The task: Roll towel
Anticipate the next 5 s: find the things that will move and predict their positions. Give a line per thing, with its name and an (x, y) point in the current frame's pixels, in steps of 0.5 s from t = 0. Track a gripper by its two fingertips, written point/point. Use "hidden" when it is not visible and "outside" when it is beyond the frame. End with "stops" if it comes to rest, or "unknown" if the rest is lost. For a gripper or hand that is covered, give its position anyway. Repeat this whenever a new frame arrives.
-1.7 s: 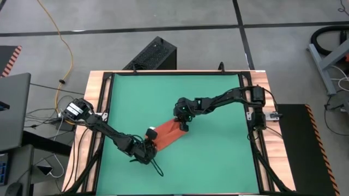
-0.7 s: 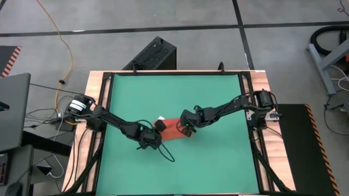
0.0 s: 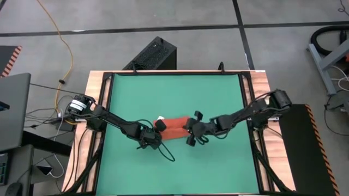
robot's right gripper: (183, 128)/(183, 128) (184, 130)/(184, 130) (185, 131)/(185, 131) (185, 131)/(185, 131) (185, 131)/(185, 131) (184, 127)/(184, 126) (184, 130)/(184, 130) (182, 132)/(182, 132) (186, 135)/(186, 135) (188, 138)/(188, 138) (185, 141)/(185, 140)

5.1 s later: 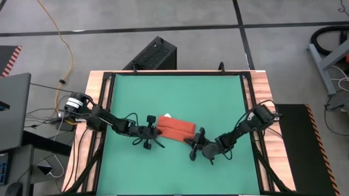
robot's left gripper: (157, 132)/(157, 132) (157, 133)/(157, 133) (155, 131)/(155, 132) (153, 127)/(153, 128) (161, 123)/(161, 123) (157, 127)/(157, 127) stops
robot's right gripper: (184, 141)/(184, 140) (180, 132)/(181, 132) (182, 133)/(182, 133) (182, 134)/(182, 134) (182, 134)/(182, 134) (182, 134)/(182, 134) (184, 130)/(184, 130) (187, 132)/(188, 131) (186, 135)/(186, 132) (185, 141)/(185, 130) (187, 141)/(188, 131)

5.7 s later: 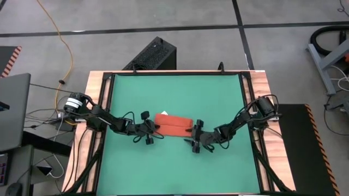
orange towel: (173, 126) (173, 128) (173, 130) (172, 132) (171, 134) (172, 132) (172, 130) (172, 129) stops
robot's left gripper: (156, 129)/(156, 129) (156, 129)/(156, 129) (156, 136)/(156, 136) (156, 143)/(156, 143) (155, 147)/(155, 147) (153, 148)/(153, 148) (158, 143)/(158, 143) (159, 138)/(159, 138) (159, 132)/(159, 132) (158, 128)/(158, 128) (157, 129)/(157, 129)
robot's right gripper: (188, 136)/(190, 127) (189, 131)/(190, 129) (190, 135)/(191, 134) (188, 131)/(188, 130) (188, 131)/(188, 130) (188, 131)/(188, 131) (187, 130)/(187, 130) (186, 127)/(187, 127) (186, 126)/(187, 126) (185, 123)/(186, 124) (185, 123)/(187, 123)

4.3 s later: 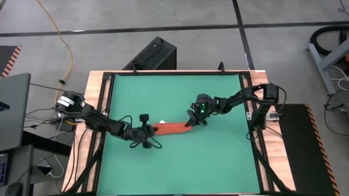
robot's right gripper: (186, 126)/(186, 126) (184, 122)/(185, 122) (189, 121)/(190, 120) (191, 110)/(193, 108) (183, 121)/(184, 118) (186, 123)/(187, 122) (186, 125)/(187, 123) (185, 124)/(186, 123) (181, 124)/(182, 122) stops

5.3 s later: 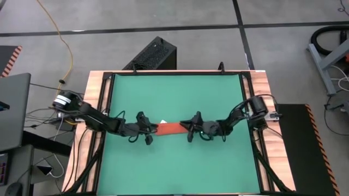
robot's left gripper: (159, 126)/(159, 126) (156, 118)/(156, 118) (137, 100)/(137, 100) (136, 103)/(136, 103) stops
robot's right gripper: (180, 124)/(181, 122) (194, 114)/(194, 111) (221, 104)/(221, 101) (223, 106)/(223, 103) (219, 107)/(219, 105) stops

